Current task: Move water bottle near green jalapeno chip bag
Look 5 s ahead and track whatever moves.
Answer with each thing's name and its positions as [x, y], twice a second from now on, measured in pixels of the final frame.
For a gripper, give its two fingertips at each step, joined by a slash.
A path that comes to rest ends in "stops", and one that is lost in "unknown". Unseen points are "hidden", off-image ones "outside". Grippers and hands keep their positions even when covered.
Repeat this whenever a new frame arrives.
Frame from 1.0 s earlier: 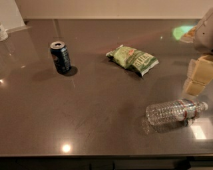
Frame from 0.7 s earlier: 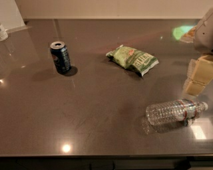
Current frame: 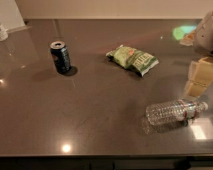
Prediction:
clear plastic water bottle: [175, 112] [175, 112] [175, 112] [175, 112] [175, 112] [175, 112] [175, 112] [173, 103] [169, 91] [167, 81] [166, 74]
robot gripper: [180, 43]/[189, 100] [180, 53]/[193, 110] [179, 64]/[197, 123] [174, 72]/[196, 130] [170, 77]/[194, 134] [169, 84]/[190, 132] [170, 97]/[179, 122] [168, 93]/[175, 112] [164, 82]/[170, 98] [163, 74]/[168, 88] [162, 68]/[167, 81]

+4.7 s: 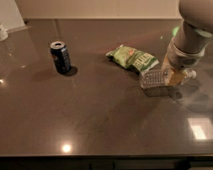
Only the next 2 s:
clear plastic water bottle: [166, 78] [166, 73] [165, 72] [163, 74] [161, 76]
robot gripper: [162, 71]/[167, 84] [162, 66]/[166, 79] [161, 66]/[165, 79] [160, 63]/[166, 83] [160, 50]/[171, 92]

